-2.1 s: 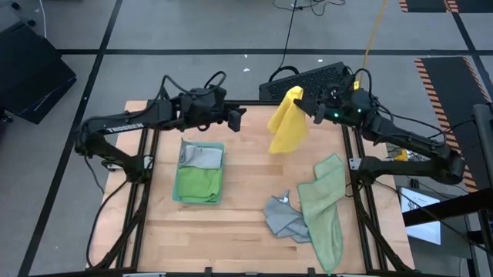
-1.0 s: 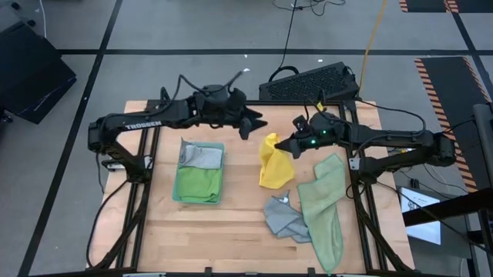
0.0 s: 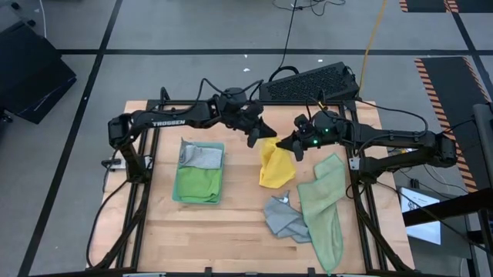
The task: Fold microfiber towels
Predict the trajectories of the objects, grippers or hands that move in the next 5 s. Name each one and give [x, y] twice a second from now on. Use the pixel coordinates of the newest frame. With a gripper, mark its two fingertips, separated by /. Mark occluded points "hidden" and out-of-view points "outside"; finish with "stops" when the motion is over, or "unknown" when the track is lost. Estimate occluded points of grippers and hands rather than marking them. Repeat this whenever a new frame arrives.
robot's left gripper: [276, 134]/[276, 135] [266, 132]/[267, 134] [271, 128]/[275, 133] [272, 134]/[275, 140] [271, 136]/[271, 136] [266, 125]/[267, 125] stops
robot's right gripper: [276, 145]/[276, 144] [277, 144]/[277, 144] [277, 145]/[277, 145] [277, 145]/[277, 145] [277, 143]/[277, 142] [278, 142]/[279, 139] [273, 138]/[275, 132] [273, 134]/[276, 126] [266, 132]/[268, 127] [272, 130]/[276, 122] [272, 125]/[274, 120]

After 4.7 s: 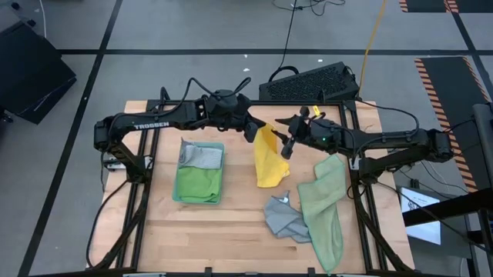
yellow microfiber towel: [270, 159] [270, 158] [272, 159] [280, 161] [285, 156] [286, 150] [285, 147] [284, 157] [283, 171] [288, 166] [293, 161]
robot's left gripper: [265, 124]/[265, 124] [265, 125]/[265, 125] [263, 120]/[265, 123] [253, 116]/[258, 123] [274, 156]/[275, 165] [286, 172]/[287, 185] [285, 170]/[286, 180] [282, 165]/[282, 166] [268, 157]/[268, 158] [252, 148]/[252, 149] [250, 154]/[252, 158]
robot's right gripper: [272, 129]/[276, 121] [273, 124]/[274, 122] [275, 122]/[275, 122] [297, 136]/[297, 136] [298, 122]/[298, 122] [298, 114]/[298, 114] [294, 111]/[294, 111] [294, 113]/[294, 113] [316, 139]/[316, 139] [325, 141]/[325, 141] [321, 136]/[321, 136]

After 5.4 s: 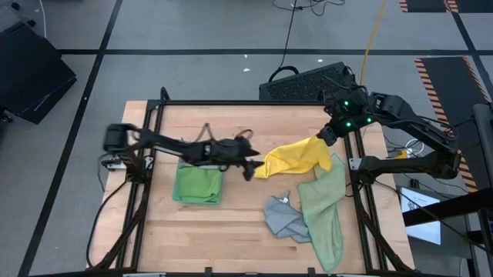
yellow microfiber towel: [297, 158] [296, 158] [293, 161] [291, 164] [288, 168] [275, 157] [281, 163] [272, 154] [270, 151] stops
robot's left gripper: [260, 154]/[264, 163] [269, 150]/[275, 156] [272, 162]/[273, 163] [272, 150]/[272, 151] [257, 153]/[257, 153] [237, 116]/[237, 116] [254, 152]/[254, 152] [242, 113]/[242, 113] [246, 111]/[246, 111] [252, 108]/[252, 108] [252, 110]/[252, 110]
robot's right gripper: [317, 137]/[317, 137] [317, 138]/[317, 138] [313, 134]/[313, 134] [316, 135]/[316, 135] [325, 151]/[325, 151] [311, 132]/[311, 132] [313, 165]/[313, 165] [306, 134]/[306, 134] [302, 123]/[302, 123] stops

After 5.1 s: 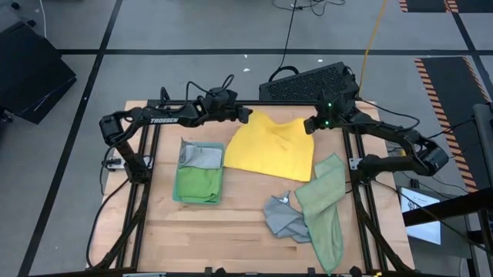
yellow microfiber towel: [270, 148] [273, 147] [274, 147] [274, 147] [274, 147] [276, 146] [279, 144] [281, 142] [282, 142] [282, 142] [273, 142]
robot's left gripper: [253, 111]/[253, 111] [255, 111]/[255, 111] [259, 111]/[260, 112] [262, 117]/[262, 117] [263, 111]/[263, 111] [261, 114]/[263, 116] [249, 120]/[257, 125] [236, 121]/[241, 128] [237, 134]/[240, 141] [237, 140]/[238, 141] [240, 126]/[240, 126]
robot's right gripper: [304, 122]/[306, 121] [295, 101]/[299, 99] [269, 109]/[268, 104] [265, 114]/[263, 108] [261, 119]/[260, 115] [262, 114]/[262, 114] [270, 105]/[270, 105] [272, 106]/[272, 106] [272, 106]/[272, 106] [272, 106]/[272, 106] [281, 100]/[281, 100]

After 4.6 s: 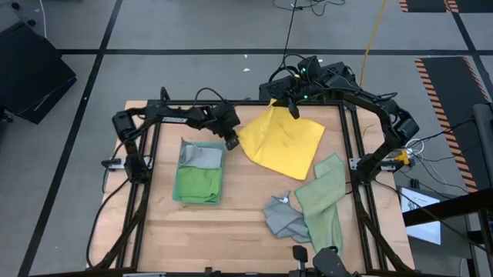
yellow microfiber towel: [282, 142] [271, 143] [260, 144] [271, 152] [273, 146] [274, 151] stops
robot's left gripper: [238, 138]/[238, 138] [238, 125]/[238, 125] [220, 130]/[219, 130] [237, 115]/[237, 115] [245, 109]/[245, 110] [247, 128]/[247, 128] [248, 132]/[248, 133] [248, 132]/[248, 133] [247, 129]/[247, 130] [248, 134]/[248, 134] [244, 151]/[244, 152]
robot's right gripper: [272, 105]/[272, 105] [285, 101]/[285, 101] [295, 115]/[295, 115] [298, 112]/[298, 112] [300, 114]/[300, 114] [301, 134]/[304, 133] [301, 151]/[302, 145] [299, 162]/[299, 155] [299, 155]/[299, 152] [300, 146]/[300, 146] [302, 152]/[302, 152]

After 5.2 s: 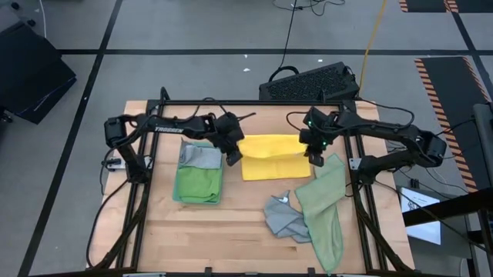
yellow microfiber towel: [274, 156] [274, 158] [275, 159] [277, 153] [276, 150] [274, 147] [265, 127] [264, 131] stops
robot's left gripper: [242, 157]/[242, 157] [240, 166]/[240, 166] [242, 167]/[243, 167] [246, 129]/[246, 129] [245, 124]/[245, 124] [246, 121]/[246, 121] [238, 89]/[238, 89] [237, 113]/[237, 113] [230, 125]/[230, 125] [231, 116]/[231, 116] [231, 101]/[231, 101]
robot's right gripper: [304, 155]/[304, 155] [306, 164]/[306, 164] [306, 162]/[306, 162] [303, 127]/[303, 127] [305, 121]/[305, 121] [307, 129]/[307, 129] [301, 102]/[301, 102] [301, 117]/[301, 117] [294, 131]/[294, 131] [293, 130]/[293, 130] [299, 102]/[299, 102]

